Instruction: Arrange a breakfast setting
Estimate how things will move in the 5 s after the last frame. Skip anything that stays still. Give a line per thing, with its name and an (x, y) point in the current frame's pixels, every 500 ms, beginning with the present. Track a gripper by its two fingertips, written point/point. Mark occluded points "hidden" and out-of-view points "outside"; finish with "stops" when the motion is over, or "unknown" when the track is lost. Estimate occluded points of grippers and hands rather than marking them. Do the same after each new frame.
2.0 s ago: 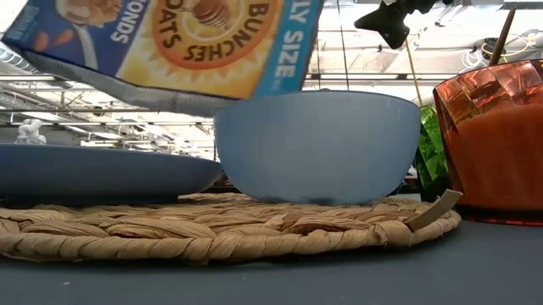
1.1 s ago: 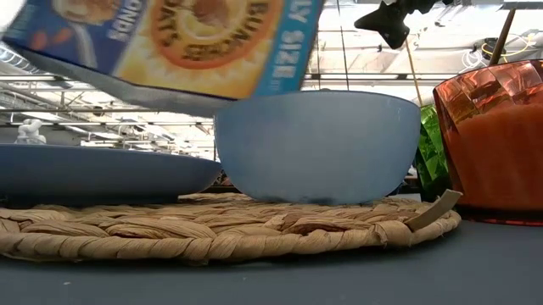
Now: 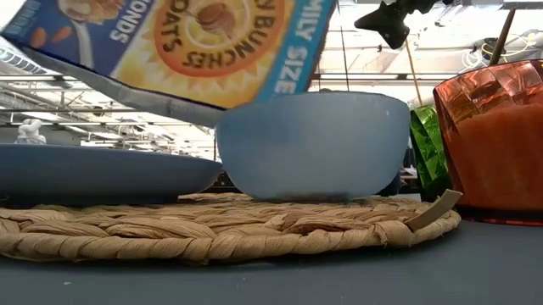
Honey Bunches of Oats cereal box: (180, 35) (176, 35) (182, 32) (184, 23) (175, 14) (175, 13) (168, 16) (166, 16) (169, 12) (176, 7) (129, 3)

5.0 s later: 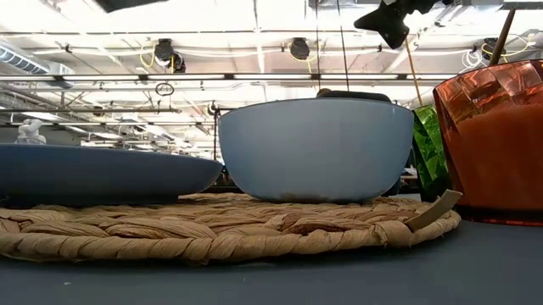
Honey Bunches of Oats cereal box: (129, 3) hidden hidden hidden hidden hidden hidden hidden hidden (305, 2) (316, 5)
robot's right gripper: outside/(357, 26) outside/(353, 18) outside outside outside outside outside outside outside outside outside

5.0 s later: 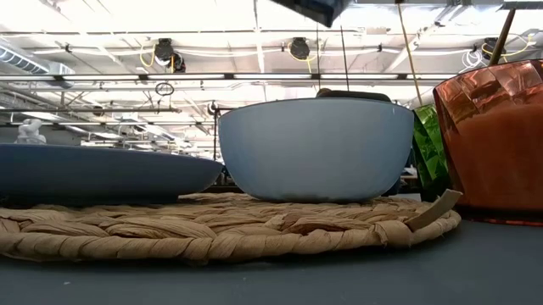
Honey Bunches of Oats cereal box: (316, 5) (338, 13) (370, 25) (376, 60) (384, 89) (390, 106) (389, 115) (387, 116) (379, 120) (373, 124) (373, 124)
robot's right gripper: outside outside/(382, 3) (400, 33)/(405, 33) (406, 75)/(412, 73) (407, 113)/(413, 112) (412, 133)/(417, 132) (414, 145)/(419, 145) (413, 146)/(419, 146) (404, 149)/(419, 151) (398, 145)/(413, 147) (393, 133)/(407, 136)

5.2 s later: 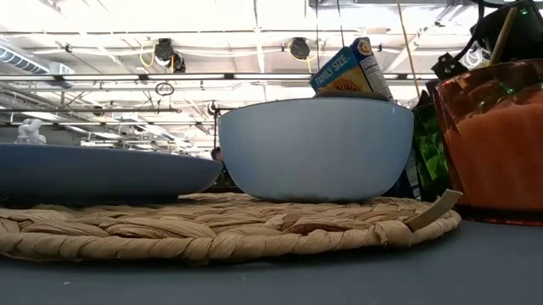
robot's left gripper: outside outside outside outside (304, 49)/(323, 31) (309, 88)/(329, 74) (312, 94)/(332, 80) (315, 103)/(336, 90) (317, 103)/(333, 92) (322, 98)/(332, 90) (323, 95)/(331, 89)
robot's right gripper: (394, 129)/(406, 134) (395, 110)/(404, 117) (398, 93)/(404, 102) (402, 44)/(404, 57) (412, 14)/(411, 30) stops

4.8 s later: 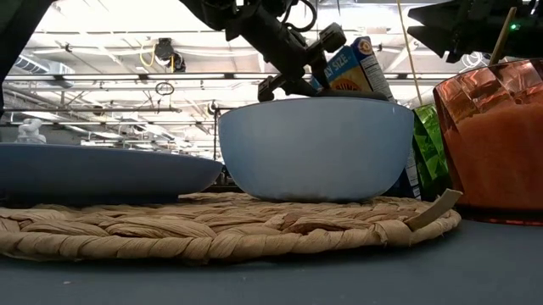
brown bagel: (327, 113) (327, 110) (316, 87) (295, 56) (268, 23) (224, 10) (175, 13) (146, 72) (119, 128) (107, 137) (98, 143)
robot's left gripper: (323, 96)/(331, 90) (323, 93)/(330, 87) (312, 67)/(320, 61) (294, 38)/(301, 31) outside outside outside (169, 37)/(171, 29) (145, 103)/(144, 103) (130, 118)/(126, 118) (126, 119)/(123, 117)

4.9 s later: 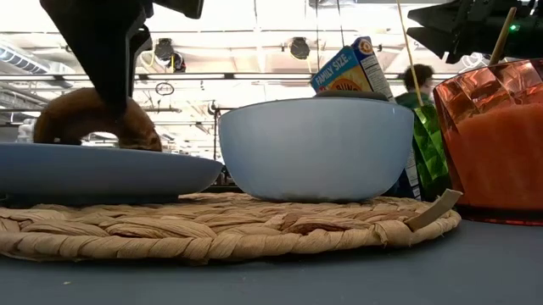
robot's left gripper: (128, 118)/(125, 116) (127, 120)/(124, 115) (127, 121)/(129, 115) (107, 103)/(120, 95) (92, 53)/(120, 46) (104, 54)/(135, 47) (87, 82)/(124, 86) (44, 114)/(88, 128) (55, 148)/(98, 156) (43, 161)/(87, 168) (40, 172)/(85, 178)

